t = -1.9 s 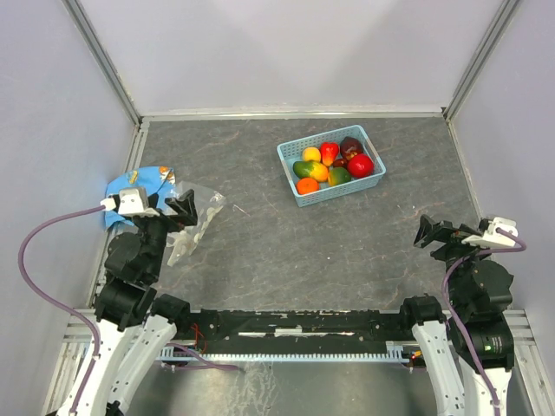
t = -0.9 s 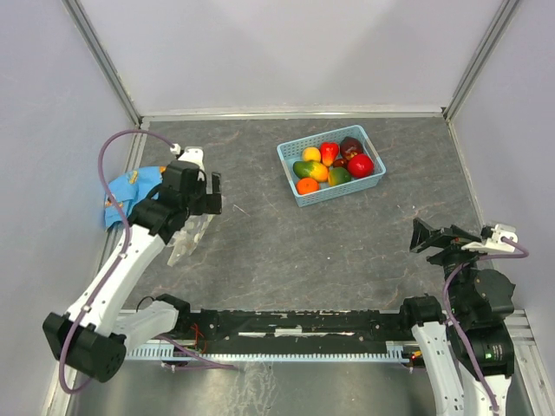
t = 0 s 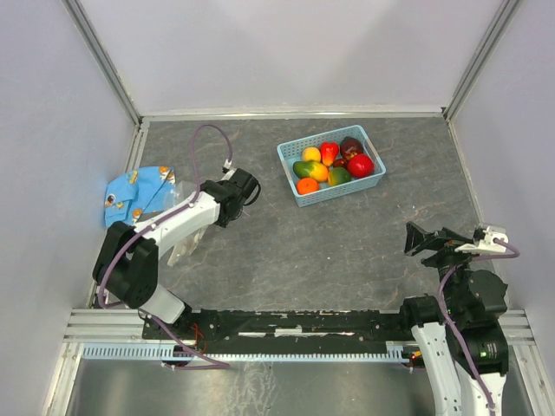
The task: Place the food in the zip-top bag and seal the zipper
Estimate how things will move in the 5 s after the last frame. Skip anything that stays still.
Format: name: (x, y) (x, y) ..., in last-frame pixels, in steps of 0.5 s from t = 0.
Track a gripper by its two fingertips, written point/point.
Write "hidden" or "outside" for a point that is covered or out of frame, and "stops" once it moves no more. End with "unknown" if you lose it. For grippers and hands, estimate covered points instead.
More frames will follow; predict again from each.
clear zip-top bag with white dots: (191, 221) (194, 218) (220, 212) (247, 206) (257, 207) (261, 209) (263, 212) (270, 208) (274, 206) (272, 203) (266, 200)
robot's left gripper: (196, 213)/(210, 218) (204, 213)/(204, 213) (224, 195)/(224, 195) (236, 200)/(236, 200) (239, 202)/(239, 202) (242, 206)/(242, 206) (239, 213)/(240, 211) (231, 213)/(245, 208) (249, 230)/(261, 227) (261, 234)/(268, 232) (259, 226)/(259, 226)
robot's right gripper: (408, 221)/(440, 226) (401, 222)/(430, 225) (367, 217)/(391, 218) (319, 226)/(337, 221) (290, 234)/(306, 224) (282, 233)/(289, 227) (288, 227)/(288, 227) (298, 215)/(298, 215) (302, 216)/(302, 216) (296, 215)/(296, 215) (290, 217)/(296, 215)

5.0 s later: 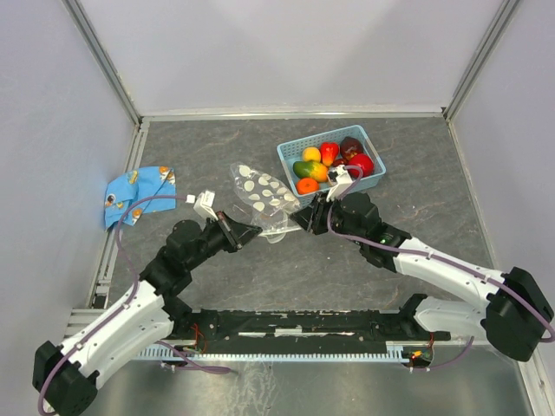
clear zip-top bag with white dots: (268, 199) (248, 205) (248, 208) (247, 214) (251, 216) (261, 214) (262, 227) (261, 241) (261, 247) stops
robot's left gripper: (261, 228)/(261, 228) (251, 224)/(251, 224) (251, 222)/(251, 222) (250, 225)/(250, 225) (239, 234)/(239, 234) (222, 227)/(236, 222) (224, 210)/(252, 208) (226, 207)/(250, 203) (242, 212)/(264, 208) (253, 214)/(267, 211) (260, 211)/(260, 211)
robot's right gripper: (290, 216)/(295, 215) (298, 221)/(311, 217) (276, 227)/(291, 223) (265, 213)/(276, 210) (288, 209)/(292, 209) (293, 205)/(293, 205) (285, 212)/(285, 212) (285, 225)/(285, 225) (279, 227)/(279, 227) stops

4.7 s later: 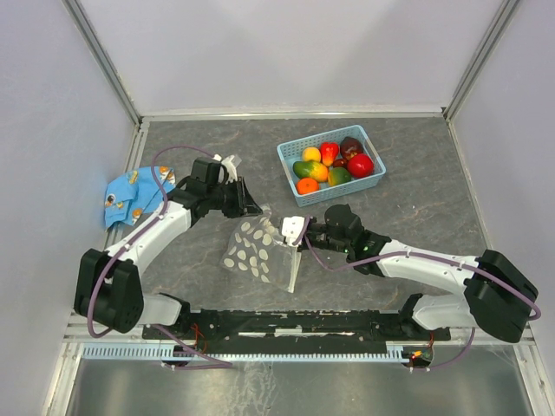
clear zip-top bag with white dots: (261, 250) (264, 247) (268, 245) (264, 245) (261, 242) (259, 236) (260, 229) (266, 224) (269, 222) (264, 223) (260, 224)
robot's left gripper: (260, 213)/(262, 212) (254, 207)/(254, 207) (240, 207)/(260, 201) (243, 209)/(264, 202) (253, 211)/(265, 207) (257, 207)/(257, 207) (238, 204)/(238, 204) (236, 205)/(236, 205) (212, 195)/(229, 191) (241, 209)/(261, 209) (257, 221)/(279, 225)
robot's right gripper: (277, 230)/(277, 230) (284, 223)/(284, 223) (285, 227)/(285, 227) (275, 227)/(275, 227) (272, 227)/(272, 227) (276, 222)/(276, 222) (290, 212)/(290, 212) (300, 196)/(300, 196) (290, 191)/(290, 191) (290, 189)/(290, 189) (288, 195)/(288, 195)

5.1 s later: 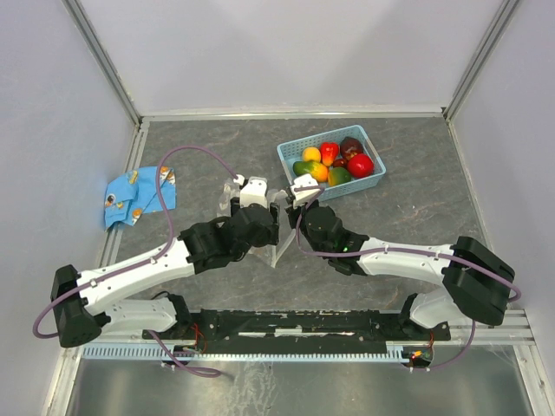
clear zip-top bag with white dots: (258, 224) (255, 221) (258, 214) (256, 214) (252, 220) (255, 222) (255, 223) (254, 223) (253, 222) (247, 215) (236, 207)
robot's left gripper: (255, 220)/(277, 223) (255, 216)/(255, 216) (249, 213)/(249, 213) (250, 213)/(250, 213) (251, 220)/(251, 220) (238, 217)/(238, 217) (237, 218)/(237, 218) (238, 219)/(238, 219) (237, 219)/(237, 219) (235, 210)/(235, 210) (215, 197)/(215, 197)
robot's right gripper: (287, 196)/(287, 196) (281, 202)/(283, 201) (286, 199)/(303, 193) (278, 210)/(292, 205) (272, 202)/(283, 195) (280, 214)/(286, 198) (283, 227)/(284, 212) (282, 227)/(282, 216) (282, 214)/(282, 214) (285, 197)/(285, 197) (279, 197)/(287, 179)

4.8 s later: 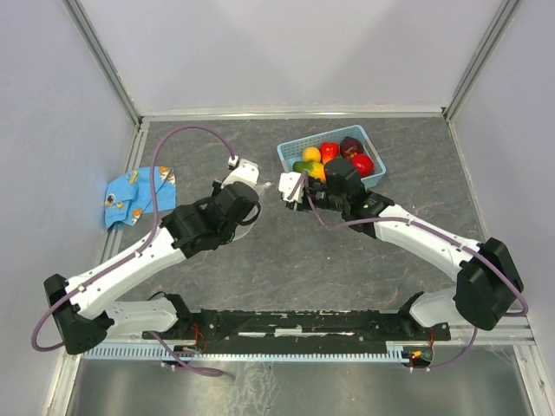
clear zip-top bag with white dots: (242, 209) (231, 205) (221, 202) (222, 208) (224, 210) stops
green and orange mango: (311, 170) (311, 170) (311, 170) (312, 171) (313, 172) (317, 175) (319, 177) (320, 180) (322, 181) (323, 175) (321, 169)
orange fruit: hidden hidden (307, 186) (307, 186) (308, 187) (317, 194) (318, 196) (321, 199) stops
yellow lemon: (311, 155) (311, 155) (311, 155) hidden hidden hidden hidden hidden hidden hidden (313, 170)
green round fruit: hidden hidden (339, 177) (339, 177) (340, 177) (345, 179) (347, 180) (349, 181) (349, 183) (344, 186) (338, 188)
robot's left gripper: (223, 200)/(223, 200) (211, 189)/(211, 189) (215, 191)/(215, 191) (219, 197)/(219, 197) (220, 199)/(220, 199) (220, 199)/(220, 199) (221, 199)/(221, 199) (222, 199)/(222, 199) (222, 199)/(222, 199) (224, 200)/(224, 200) (228, 200)/(228, 200)
robot's right gripper: (282, 199)/(284, 185) (286, 190)/(300, 173) (303, 181)/(322, 163) (306, 176)/(319, 160) (304, 177)/(315, 161) (308, 185)/(318, 168) (312, 188)/(324, 172) (315, 189)/(329, 174) (315, 189)/(327, 178) (316, 181)/(329, 170) (312, 173)/(328, 169)

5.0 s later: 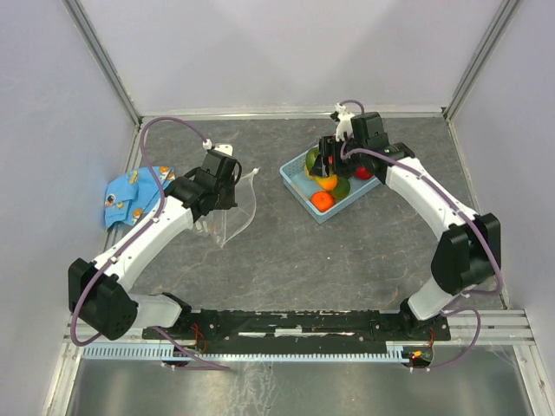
clear zip-top bag with white dots: (226, 211) (227, 212) (228, 214) (232, 216) (241, 218) (241, 218) (239, 218) (237, 216) (234, 215) stops
green and orange mango: (322, 169) (295, 187) (268, 205) (253, 214) (258, 208) (236, 220) (222, 227) stops
robot's left gripper: (228, 200)/(228, 200) (231, 201)/(231, 201) (234, 202)/(234, 202) (242, 205)/(242, 205) (255, 213)/(255, 213) (253, 212)/(253, 212) (248, 208)/(248, 208) (242, 205)/(242, 205) (237, 203)/(237, 203) stops
robot's right gripper: (311, 173)/(327, 171) (268, 208)/(283, 210) (242, 218)/(256, 222) (246, 214)/(259, 221) (248, 202)/(260, 211) (249, 202)/(266, 211) (262, 202)/(280, 205) (294, 195)/(318, 189) (318, 189)/(343, 184) (309, 201)/(334, 198) (309, 207)/(332, 204)

